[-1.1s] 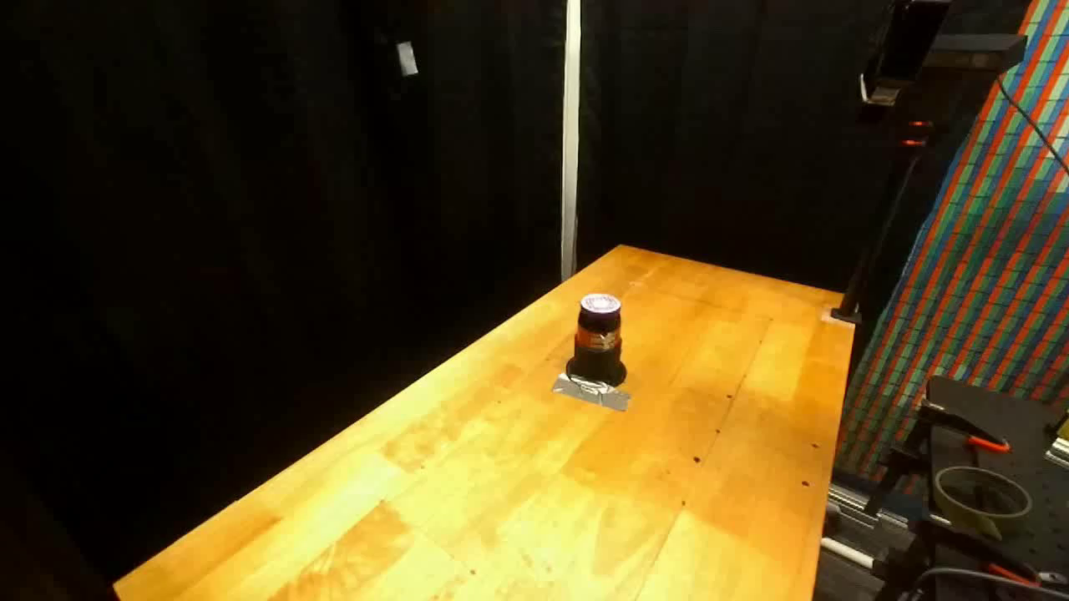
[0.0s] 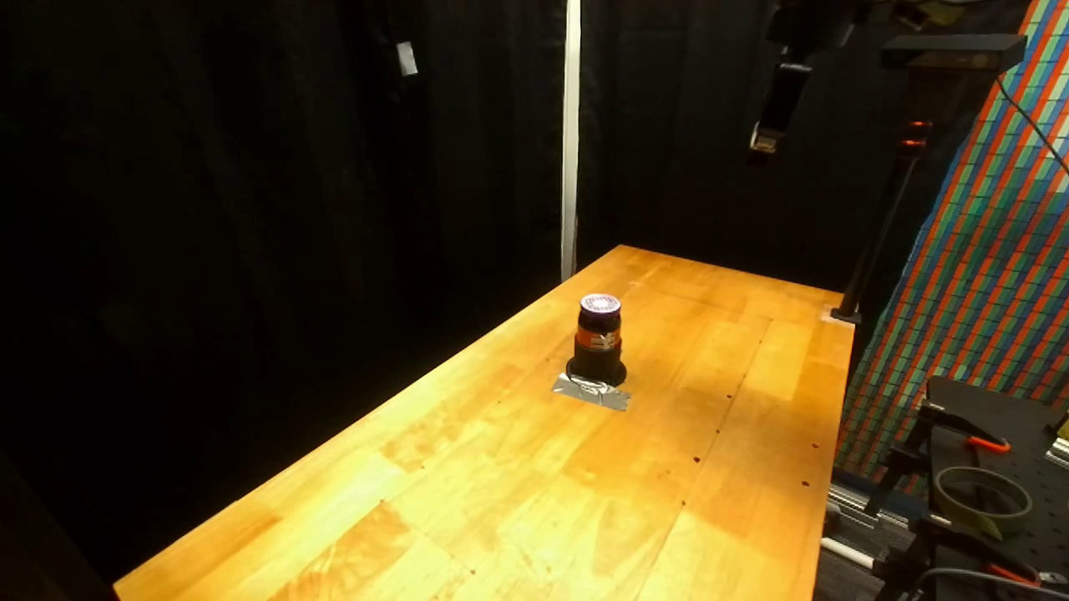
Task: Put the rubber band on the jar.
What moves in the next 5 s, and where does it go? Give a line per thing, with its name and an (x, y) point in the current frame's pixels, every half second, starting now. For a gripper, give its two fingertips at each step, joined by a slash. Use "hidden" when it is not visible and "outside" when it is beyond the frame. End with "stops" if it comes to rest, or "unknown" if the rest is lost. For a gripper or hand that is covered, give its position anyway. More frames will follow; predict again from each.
rubber band: (763, 142) (657, 215) (608, 263) (584, 293) (582, 298) (590, 302) (597, 308) (603, 315) stops
gripper: (758, 142)/(752, 166) (656, 219)/(644, 241) (605, 270)/(591, 292) (593, 292)/(579, 315) (591, 293)/(578, 318) (599, 303)/(586, 328) (608, 306)/(596, 331) (622, 312)/(612, 338) (631, 319)/(619, 347) (633, 334)/(625, 350) (634, 340)/(633, 343)

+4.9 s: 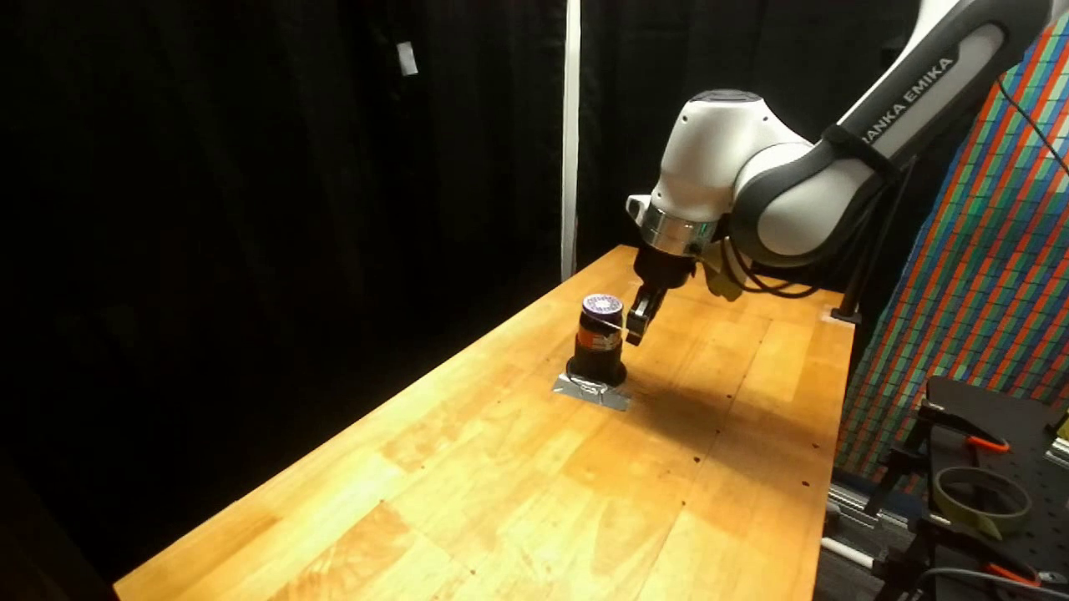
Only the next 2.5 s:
gripper: (633, 340)/(631, 344) (636, 329)/(633, 333) (630, 307)/(627, 311) (634, 323)/(631, 327) (667, 326)/(658, 340) (704, 296)/(691, 332)

